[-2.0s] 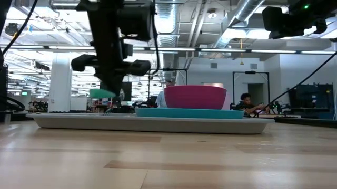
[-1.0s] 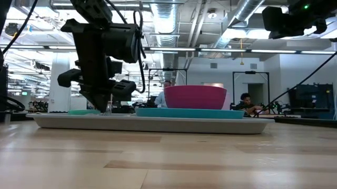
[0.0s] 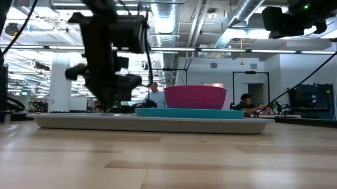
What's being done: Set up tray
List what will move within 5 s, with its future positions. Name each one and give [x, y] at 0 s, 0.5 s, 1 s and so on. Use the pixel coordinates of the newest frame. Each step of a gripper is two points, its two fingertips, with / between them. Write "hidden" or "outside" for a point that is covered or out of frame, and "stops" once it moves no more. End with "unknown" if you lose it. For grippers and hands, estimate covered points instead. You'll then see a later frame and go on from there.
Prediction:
robot's left gripper: [107, 109]/[110, 110] [126, 36]/[128, 37] [118, 19]/[119, 20] [81, 29]/[83, 28] outside outside [84, 3]/outside [85, 14]/[84, 11] [79, 4]/[77, 1] [80, 16]/[77, 14] [81, 35]/[78, 33]
robot's right gripper: [269, 38]/[272, 38] [269, 43]/[273, 43] [272, 61]/[275, 60] [282, 33]/[282, 34] outside outside outside [238, 30]/[237, 31] [254, 40]/[253, 42] [255, 45]/[254, 46] [255, 62]/[255, 64]

